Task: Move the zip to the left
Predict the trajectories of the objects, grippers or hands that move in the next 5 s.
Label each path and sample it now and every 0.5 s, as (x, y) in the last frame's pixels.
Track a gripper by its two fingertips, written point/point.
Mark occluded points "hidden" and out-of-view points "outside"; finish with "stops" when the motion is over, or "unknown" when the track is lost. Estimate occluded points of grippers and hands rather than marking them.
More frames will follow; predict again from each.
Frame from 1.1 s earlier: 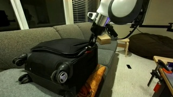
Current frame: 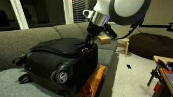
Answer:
small metal zipper pull: (84, 50) (81, 52) (78, 55) (82, 52) (85, 51) (85, 51) (85, 51) (85, 51) (85, 51) stops
gripper: (84, 49)/(84, 51) (78, 52)/(79, 54) (75, 53)/(76, 57) (79, 47)/(80, 55) (83, 45)/(83, 53) (85, 45)/(84, 53) (87, 47)/(86, 55) (86, 49)/(85, 54) (85, 50)/(85, 53) (85, 51)/(85, 52) (84, 52)/(84, 52)

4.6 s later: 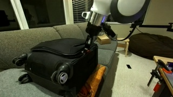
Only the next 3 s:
small metal zipper pull: (84, 51) (84, 51) (83, 51) (81, 52) (78, 53) (77, 55) (76, 57)
gripper: (85, 51)/(85, 52) (84, 52)/(84, 53) (83, 53)/(83, 53) (81, 53)/(81, 54) (78, 54)/(78, 55) (76, 54)/(76, 57) (71, 51)/(72, 60)

